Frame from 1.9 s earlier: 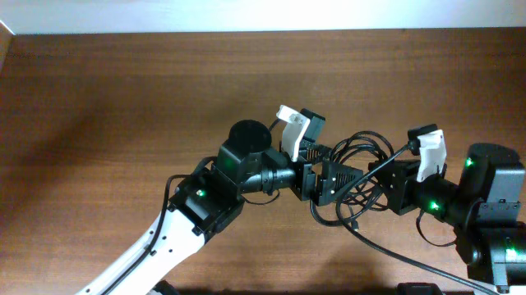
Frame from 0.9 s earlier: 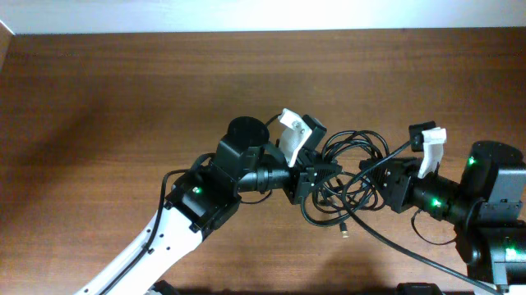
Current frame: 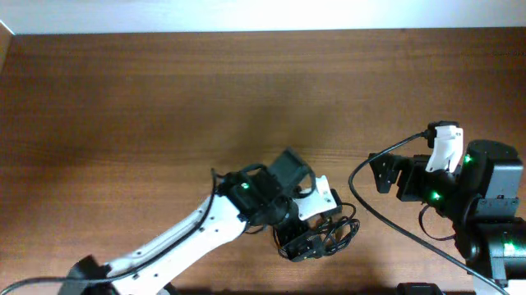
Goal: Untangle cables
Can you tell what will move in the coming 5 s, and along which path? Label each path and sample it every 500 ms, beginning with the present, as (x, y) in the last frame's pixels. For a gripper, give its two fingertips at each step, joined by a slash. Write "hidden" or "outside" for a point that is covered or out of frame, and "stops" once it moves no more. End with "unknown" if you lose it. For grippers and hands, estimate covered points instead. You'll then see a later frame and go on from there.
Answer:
thick black cable: (319, 234) (317, 225) (339, 133) (307, 170) (344, 182) (349, 178) (337, 181) (324, 184) (318, 190) (316, 197) (339, 201)
thin black cable: (314, 234) (314, 227) (337, 136) (304, 175) (339, 187) (344, 182) (332, 185) (320, 187) (314, 192) (314, 197) (335, 195)
short black USB cable: (317, 236) (316, 229) (339, 134) (307, 174) (342, 185) (347, 180) (335, 184) (322, 187) (317, 192) (316, 199) (336, 197)
robot's left gripper: (308, 215)/(323, 253) (310, 234)/(311, 234) (315, 157)/(316, 158) (298, 181)/(298, 182) (336, 182)/(336, 184) (339, 187)/(339, 188) (281, 140)/(282, 140) (297, 154)/(297, 154) (303, 169)/(303, 169) (298, 141)/(303, 186) (280, 142)/(295, 184)
robot's right gripper: (371, 157)/(411, 158) (370, 163)/(410, 165) (353, 161)/(386, 155) (350, 150)/(382, 153) (352, 184)/(384, 160) (359, 180)/(360, 180) (359, 180)/(359, 180) (366, 173)/(401, 160) (341, 199)/(363, 164) (349, 186)/(349, 186) (360, 184)/(360, 183)

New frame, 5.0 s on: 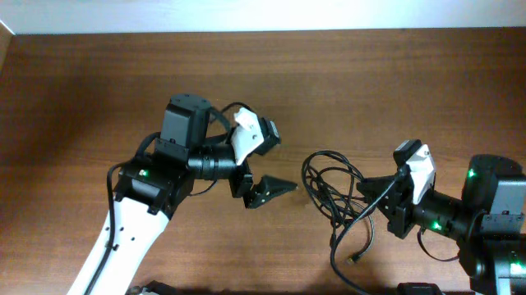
thick black cable: (339, 201) (321, 208) (318, 188) (326, 187) (336, 183) (337, 158) (332, 131) (338, 112) (360, 104) (382, 96) (380, 101)
thin black cable: (335, 195) (317, 211) (315, 199) (313, 203) (320, 202) (313, 182) (311, 180) (312, 179) (314, 170) (316, 162) (313, 163)
short black USB cable: (336, 197) (319, 213) (317, 201) (314, 204) (323, 204) (315, 186) (312, 185) (315, 187) (325, 189) (335, 190) (338, 194)
robot's left gripper: (280, 142)/(295, 184) (297, 174)/(297, 177) (270, 125)/(270, 125) (312, 131)/(312, 131) (325, 156)/(325, 156) (325, 124)/(325, 124) (303, 60)/(303, 60) (273, 106)/(294, 103) (253, 145)/(283, 154) (280, 159)/(313, 174) (342, 147)/(342, 147)
robot's right gripper: (360, 184)/(360, 183) (347, 197)/(347, 196) (348, 201)/(348, 200) (342, 200)/(362, 171) (367, 154)/(368, 154) (355, 178)/(385, 169) (337, 187)/(354, 173) (329, 169)/(329, 169) (360, 122)/(360, 122) (434, 46)/(434, 46) (421, 53)/(421, 53)

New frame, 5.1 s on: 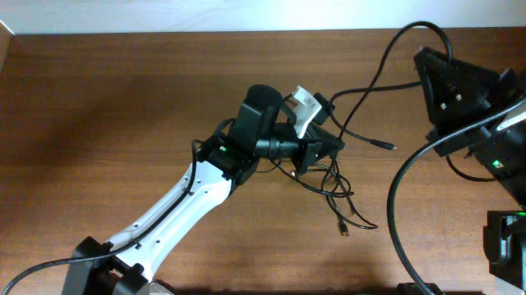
thick black cable: (378, 102) (349, 94) (345, 125) (366, 128) (451, 120) (468, 148) (484, 175) (497, 197) stops
thin black cable: (312, 164) (289, 154) stops
short black USB cable: (339, 195) (302, 206) stops
robot's left gripper: (343, 145)/(343, 145) (260, 69)/(260, 69) (312, 88)/(312, 88) (324, 82)/(325, 85) (284, 112)/(308, 128) (265, 133)/(296, 143) (257, 128)/(292, 139) (257, 127)/(291, 139) (235, 136)/(276, 145) (171, 145)/(215, 143) (161, 142)/(203, 140)
robot's right gripper: (420, 54)/(420, 54) (400, 84)/(404, 83) (352, 134)/(353, 117) (321, 130)/(321, 130) (472, 65)/(472, 65) outside outside outside (487, 98)/outside (318, 159)/(347, 142) (285, 223)/(304, 199)

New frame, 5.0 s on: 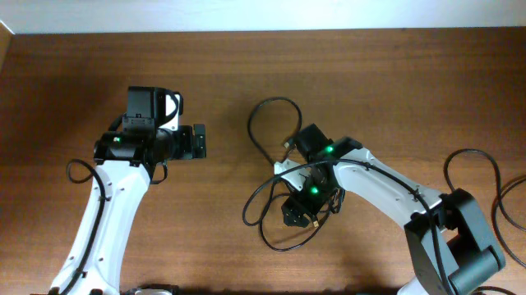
thin black cable: (289, 154) (263, 127) (349, 111) (469, 90) (515, 119) (489, 154) stops
short black USB cable: (302, 206) (285, 202) (325, 174) (333, 172) (334, 172) (334, 172) (334, 172) (340, 156) (382, 111) (421, 103) (447, 99)
robot's right gripper: (285, 223)/(304, 199) (295, 110)/(296, 110) (370, 88)/(370, 88) (502, 62)/(502, 62) outside (510, 95)/outside (394, 143)/(412, 152) (366, 168)/(367, 168) (497, 23)/(497, 23) (472, 71)/(509, 88) (483, 68)/(505, 90)

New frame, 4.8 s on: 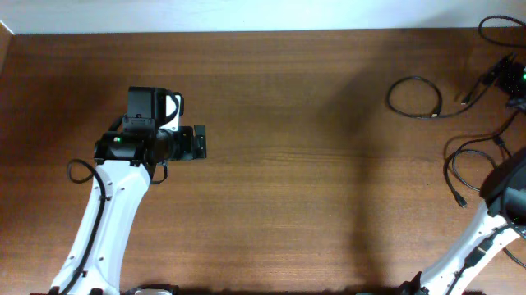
short black USB cable: (444, 98) (452, 101) (456, 102) stops
robot's left gripper: (162, 142)/(203, 140) (162, 142)/(203, 140) (162, 142)/(203, 140) (162, 142)/(203, 140) (162, 142)/(203, 140) (161, 141)/(203, 140) (179, 153)/(221, 158) (177, 178)/(217, 183) (172, 177)/(212, 184) (166, 179)/(205, 181) (155, 176)/(199, 182)
robot's right gripper: (483, 77)/(514, 99) (489, 90)/(518, 113) (416, 57)/(461, 61) (356, 75)/(400, 69) stops

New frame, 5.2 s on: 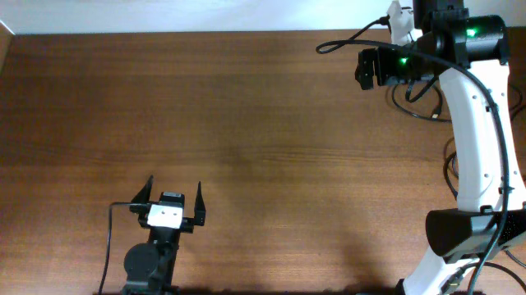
robot's right gripper: (356, 75)/(400, 70) (356, 75)/(400, 70) (356, 75)/(400, 70) (356, 75)/(400, 70) (364, 54)/(411, 53) (360, 138)/(402, 134) (362, 171)/(403, 166) (368, 180)/(409, 176) stops

